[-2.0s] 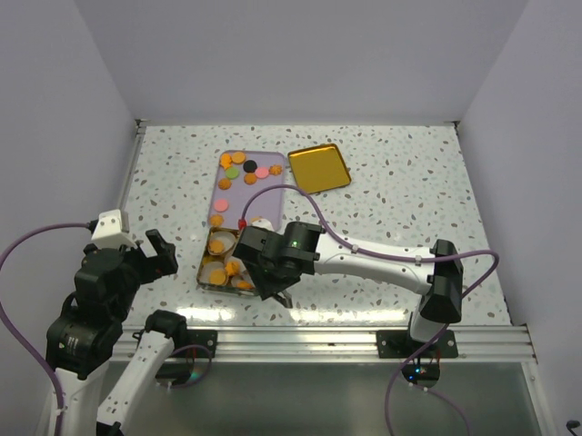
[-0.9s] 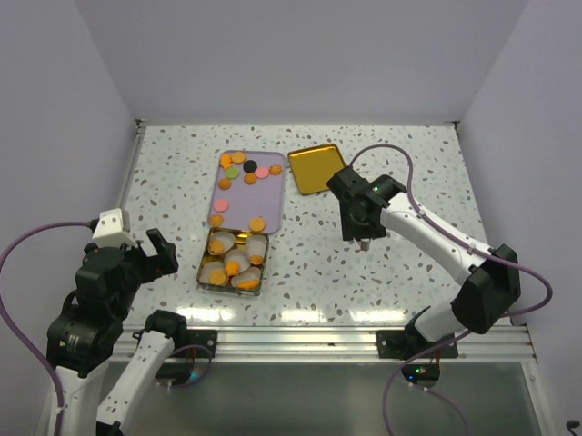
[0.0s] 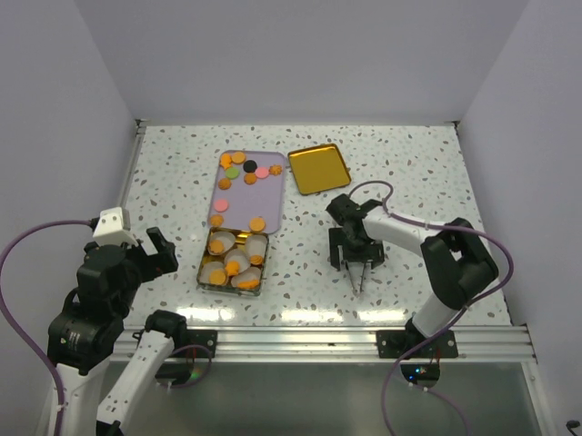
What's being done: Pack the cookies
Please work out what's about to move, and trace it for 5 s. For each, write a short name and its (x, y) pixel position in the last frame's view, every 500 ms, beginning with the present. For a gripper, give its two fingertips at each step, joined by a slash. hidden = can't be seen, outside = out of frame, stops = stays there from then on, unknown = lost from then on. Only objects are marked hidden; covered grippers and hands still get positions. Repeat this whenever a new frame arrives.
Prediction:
tin lid, green patterned top and gold inside: (319, 168) (319, 168) (319, 168) (316, 168) (314, 163) (309, 146) (279, 161) (272, 169) (266, 170) (256, 165) (241, 156)
robot's left gripper: (134, 252)/(172, 243) (133, 252)/(171, 243) (133, 251)/(172, 241) (133, 249)/(172, 239) (133, 249)/(172, 239) (133, 245)/(171, 235) (161, 203)/(195, 204) (195, 202)/(221, 208) (213, 194)/(233, 204) (229, 185)/(239, 187) (223, 176)/(227, 176)
robot's right gripper: (340, 268)/(371, 267) (320, 200)/(353, 200) (328, 168)/(356, 172) (331, 172)/(349, 176) (341, 174)/(342, 174) (343, 162)/(343, 162) (316, 170)/(316, 170) (311, 184)/(311, 184) (305, 188)/(305, 188) (299, 182)/(299, 182) (273, 174)/(295, 181)

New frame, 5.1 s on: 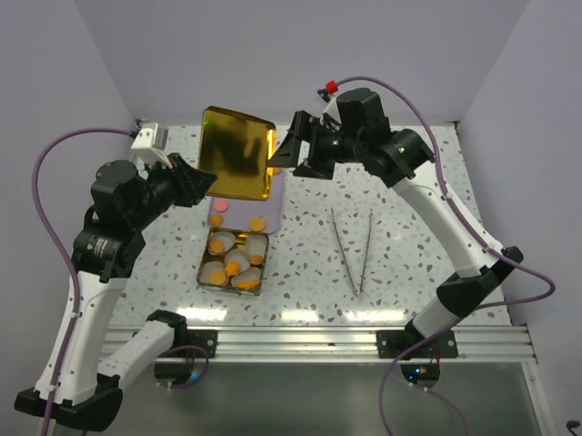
tin lid, green patterned top and gold inside: (236, 154) (202, 151) (199, 145) (221, 146) (218, 146) (239, 152) (303, 190) (327, 208) (332, 216) (332, 218) (335, 224)
gold tin with cookies in paper cups: (234, 262) (234, 262) (234, 262) (234, 262) (234, 262) (234, 262) (234, 262) (234, 262) (234, 262) (242, 261) (277, 260)
robot's left gripper: (211, 174)/(215, 174) (174, 169)/(180, 171) (170, 163)/(177, 166) (194, 159)/(199, 163) (191, 161)/(200, 173) (160, 147)/(199, 179) (200, 193)/(237, 207) (195, 249)/(222, 239) (193, 262)/(217, 249) (213, 267)/(234, 253) (246, 258)/(267, 245)
robot's right gripper: (270, 163)/(294, 171) (237, 124)/(251, 150) (221, 106)/(231, 140) (220, 104)/(229, 139) (228, 137)/(229, 141) (244, 137)/(246, 140) (313, 191)/(315, 193) (334, 205)/(337, 207) (333, 212)/(336, 213) (333, 212)/(335, 213) (335, 221)/(337, 222)

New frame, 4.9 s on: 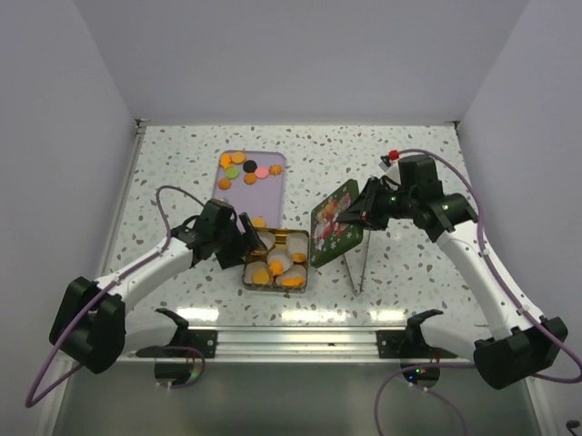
tin lid, green patterned top and gold inside: (336, 223) (325, 231) (313, 238) (308, 247) (311, 256) (301, 256) (292, 258) (284, 257) (281, 254) (279, 253) (270, 254)
robot's left gripper: (243, 261)/(265, 248) (237, 252)/(256, 238) (228, 261)/(247, 246) (230, 271)/(248, 257) (231, 275)/(248, 260) (232, 274)/(248, 260) (234, 274)/(250, 259) (234, 273)/(251, 259) (226, 256)/(245, 244) (230, 253)/(248, 241) (236, 253)/(254, 243)
robot's right gripper: (338, 219)/(341, 221) (322, 224)/(323, 226) (313, 242)/(314, 244) (315, 247)/(317, 251) (315, 260)/(324, 270) (306, 260)/(320, 271) (297, 256)/(314, 267) (283, 258)/(305, 269) (282, 256)/(305, 265) (281, 255)/(306, 263) (272, 263)/(298, 268)

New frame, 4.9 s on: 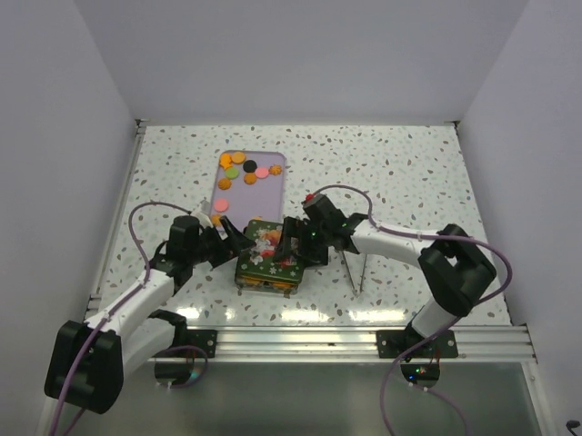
tin lid, green patterned top and gold inside: (271, 253) (267, 258) (268, 257) (269, 257) (270, 257) (272, 255) (277, 250) (280, 249) (280, 247) (286, 224) (311, 211)
robot's left gripper: (236, 253)/(254, 243) (236, 253)/(253, 243) (236, 253)/(254, 243) (237, 254)/(254, 244) (235, 254)/(253, 245) (232, 257)/(250, 248) (231, 259)/(249, 249) (229, 260)/(248, 251) (227, 261)/(246, 252) (226, 258)/(246, 248) (227, 248)/(247, 239)
robot's right gripper: (274, 260)/(300, 266) (268, 270)/(296, 273) (269, 265)/(298, 265) (276, 259)/(306, 258) (289, 247)/(313, 247) (294, 249)/(307, 249) (291, 248)/(301, 248) (277, 251)/(286, 252) (261, 266)/(270, 266) (266, 276)/(275, 276) (267, 251)/(287, 250)

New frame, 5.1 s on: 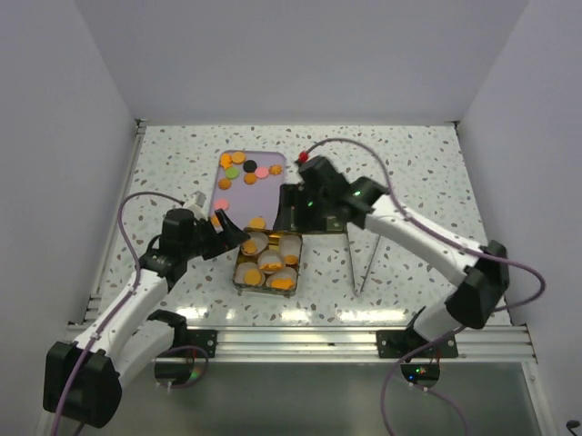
tin lid, green patterned top and gold inside: (316, 209) (316, 209) (316, 209) (316, 209) (316, 209) (316, 208) (315, 208) (311, 209) (309, 208) (300, 210) (287, 212)
robot's left gripper: (228, 245)/(248, 236) (264, 201)/(283, 193) (290, 185)/(310, 178) (282, 205)/(305, 199) (286, 204)/(308, 199) (289, 202)/(309, 196) (287, 201)/(307, 195) (282, 205)/(302, 198) (280, 204)/(301, 196) (272, 207)/(294, 199) (257, 206)/(281, 199)
robot's right gripper: (277, 227)/(299, 228) (336, 185)/(359, 194) (333, 185)/(354, 194) (331, 192)/(350, 202) (328, 191)/(346, 201) (330, 191)/(342, 202) (327, 189)/(339, 199) (323, 191)/(334, 201) (320, 188)/(332, 197) (311, 189)/(323, 197) (300, 195)/(312, 203)

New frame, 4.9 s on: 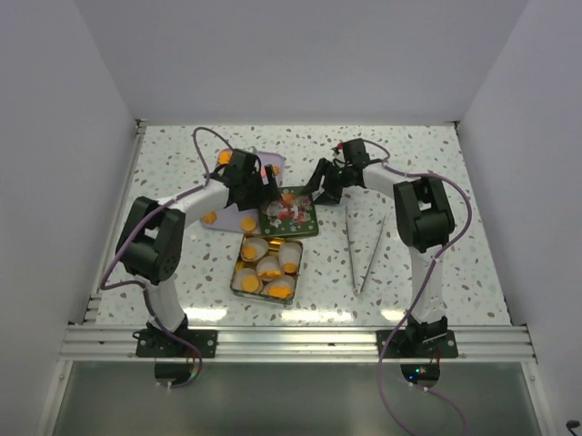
tin lid, green patterned top and gold inside: (288, 212) (278, 212) (272, 213) (273, 213) (276, 211) (275, 203) (271, 191) (272, 201) (267, 225) (262, 219) (258, 222)
robot's left gripper: (258, 206)/(281, 199) (247, 202)/(270, 195) (236, 196)/(259, 190) (246, 206)/(264, 201) (253, 204)/(260, 202) (261, 188)/(262, 187) (262, 173)/(262, 173) (255, 185)/(255, 184) (248, 206)/(247, 205) (238, 201)/(238, 199) (234, 205)/(233, 203)
robot's right gripper: (301, 194)/(313, 203) (293, 197)/(305, 206) (290, 199)/(301, 208) (290, 199)/(301, 207) (290, 199)/(301, 208) (289, 192)/(305, 205) (299, 172)/(316, 187) (305, 185)/(318, 201) (287, 211)/(301, 224) (291, 216)/(304, 228) (280, 218)/(291, 229)

